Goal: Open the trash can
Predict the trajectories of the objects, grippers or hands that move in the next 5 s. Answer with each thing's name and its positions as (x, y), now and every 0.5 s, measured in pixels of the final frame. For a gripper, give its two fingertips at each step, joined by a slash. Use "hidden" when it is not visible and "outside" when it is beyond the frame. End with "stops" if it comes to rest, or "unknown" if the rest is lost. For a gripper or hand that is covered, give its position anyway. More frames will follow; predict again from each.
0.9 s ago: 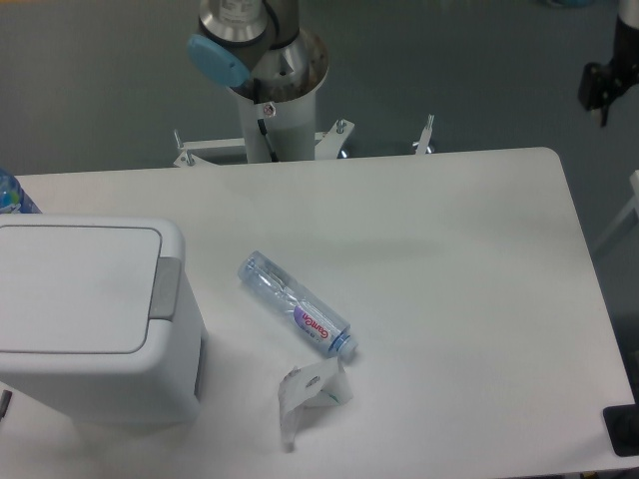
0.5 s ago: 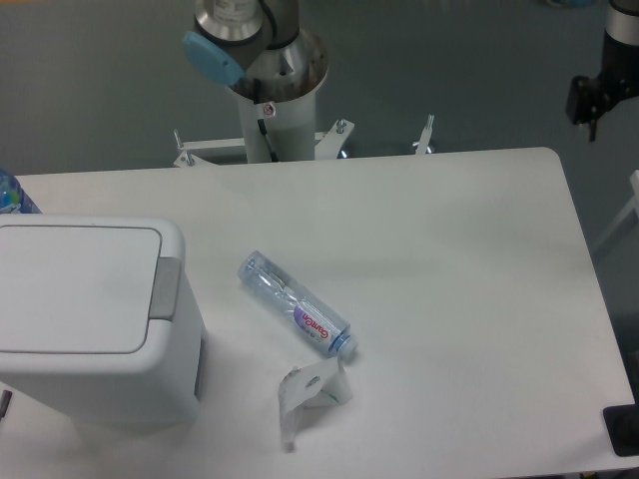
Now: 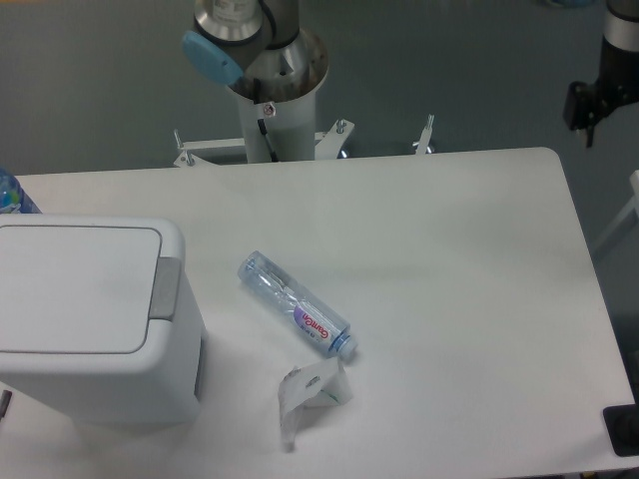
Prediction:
gripper: outside/(591, 138) outside/(581, 174) (603, 213)/(541, 237) (515, 249)/(451, 274) (420, 257)/(352, 285) (323, 270)/(250, 293) (265, 276)/(190, 294) (253, 277)/(177, 292) stops

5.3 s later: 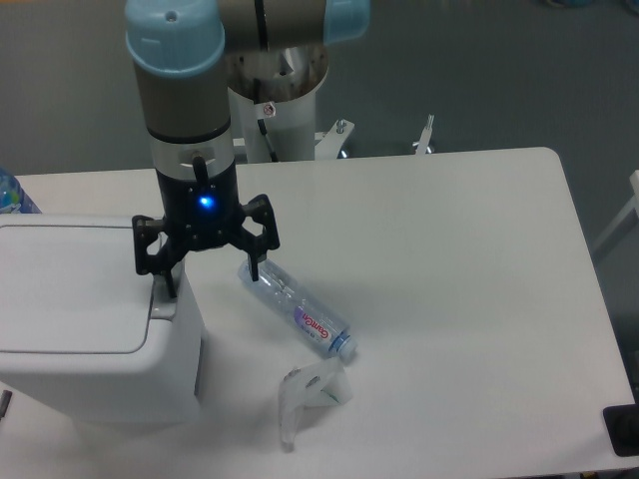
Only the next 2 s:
white trash can lid: (74, 288) (41, 274) (3, 261) stops
gripper: (254, 278)/(179, 293) (254, 278)/(180, 293) (280, 271)/(200, 290) (453, 231)/(377, 256) (531, 202)/(456, 216)

